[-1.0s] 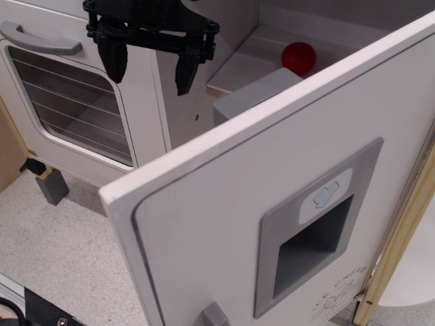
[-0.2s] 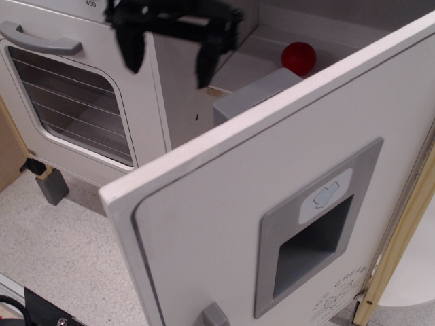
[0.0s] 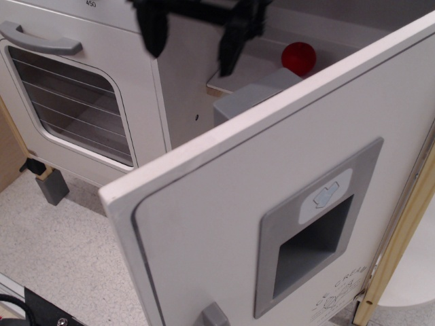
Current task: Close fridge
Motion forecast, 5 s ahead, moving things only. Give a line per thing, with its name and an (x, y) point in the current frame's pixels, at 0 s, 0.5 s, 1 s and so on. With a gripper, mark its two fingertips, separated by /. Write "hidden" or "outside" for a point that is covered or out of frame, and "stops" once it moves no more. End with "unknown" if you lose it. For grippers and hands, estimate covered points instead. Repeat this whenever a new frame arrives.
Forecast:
white toy fridge door: (279, 214) (279, 214) (279, 214) (277, 212) (271, 202) (262, 172) (253, 141) (255, 137) (257, 132) (271, 127) (284, 122)
black robot gripper: (156, 57)/(224, 75) (200, 29)/(277, 51) (245, 10)/(331, 35) (264, 42)/(356, 73) (257, 60)/(341, 98) (234, 36)/(318, 72) (211, 13)/(295, 46) (199, 78)/(275, 101) (186, 143)/(255, 156) (188, 122)/(252, 127) (190, 101)/(249, 97)

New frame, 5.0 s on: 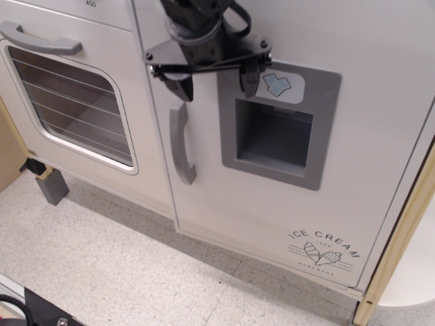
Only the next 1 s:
black robot gripper: (190, 101)/(249, 97) (188, 96)/(248, 91) (175, 105)/(235, 103)

